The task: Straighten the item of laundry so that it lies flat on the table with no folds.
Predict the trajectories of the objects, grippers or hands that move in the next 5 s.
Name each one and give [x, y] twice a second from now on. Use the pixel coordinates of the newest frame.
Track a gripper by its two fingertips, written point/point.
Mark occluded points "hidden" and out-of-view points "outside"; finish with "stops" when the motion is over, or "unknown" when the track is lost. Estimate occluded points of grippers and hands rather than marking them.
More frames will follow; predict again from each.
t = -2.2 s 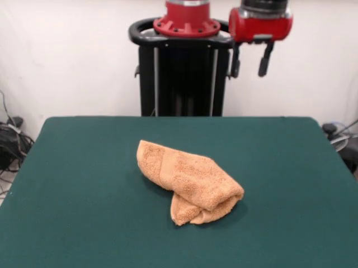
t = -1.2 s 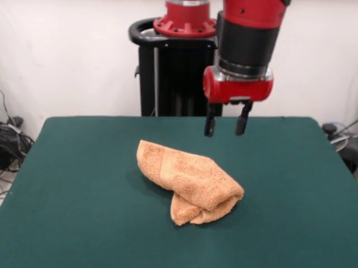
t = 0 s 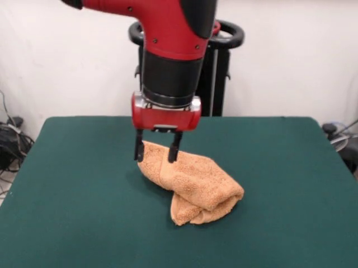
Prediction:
gripper: [170, 160]/[148, 160] [169, 171]/[149, 172] [184, 196]/[165, 199] [200, 224]/[179, 226] [202, 230]/[181, 232] [201, 233]/[180, 236] [209, 240]/[189, 243] [211, 228]/[193, 231] [194, 219]/[176, 221] [192, 227]/[173, 229] [190, 236]/[171, 238]

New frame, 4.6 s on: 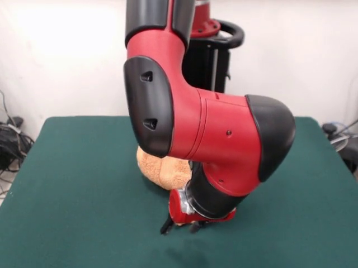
gripper: [192, 231]/[173, 233] [189, 240]/[170, 242] [187, 240]/[168, 242] [170, 231]/[150, 232] [121, 206]/[98, 204] [107, 190]/[84, 189] [122, 189]/[100, 191] [127, 191]/[105, 194] [120, 192]/[99, 195] [122, 196]/[101, 199] [117, 196]/[96, 199]

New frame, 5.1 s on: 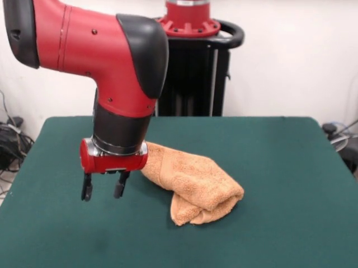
gripper: [118, 196]/[97, 198] [132, 188]/[111, 192] [142, 187]/[121, 192] [143, 187]/[122, 193] [144, 188]/[124, 193] [146, 185]/[126, 191] [151, 183]/[132, 189] [155, 197]/[139, 204] [165, 226]/[152, 233] [154, 228]/[142, 235] [136, 224]/[121, 229]

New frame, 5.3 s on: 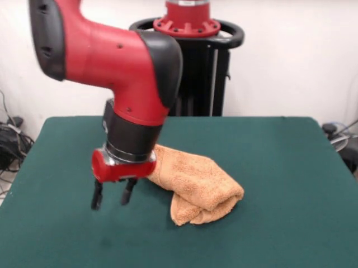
gripper: [124, 198]/[105, 202] [128, 162]/[110, 168] [139, 159]/[122, 167] [172, 163]/[155, 173] [209, 162]/[191, 174] [213, 160]/[195, 171] [216, 163]/[199, 173] [218, 188]/[203, 198] [219, 198]/[204, 209] stops

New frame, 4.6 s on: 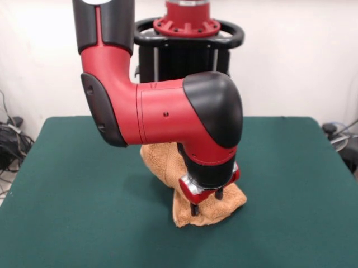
orange towel: [191, 184] [191, 184] [191, 184] [190, 184] [190, 184] [190, 184] [178, 184] [169, 185] [163, 189] [163, 192] [155, 195]
gripper: [219, 199]/[204, 210] [219, 199]/[204, 210] [219, 199]/[204, 210] [219, 199]/[205, 210] [215, 202]/[210, 206] [215, 201]/[210, 204] [209, 182]/[205, 185] [197, 167]/[192, 169] [190, 171]/[185, 173] [192, 176]/[186, 178] [186, 176]/[181, 178]

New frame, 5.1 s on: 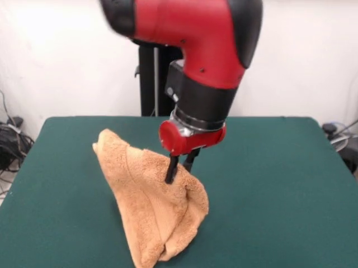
orange towel: [153, 195] [173, 194] [180, 192] [149, 188] [123, 182] [121, 189] stops
gripper: [183, 177]/[178, 179] [209, 172]/[206, 173] [211, 168]/[209, 168] [171, 162]/[169, 161] [148, 155]/[145, 154] [138, 148]/[131, 145] [134, 142]/[127, 139] [131, 146]/[120, 141] [95, 144]/[75, 139] [106, 168]/[85, 167] [133, 190]/[112, 190]

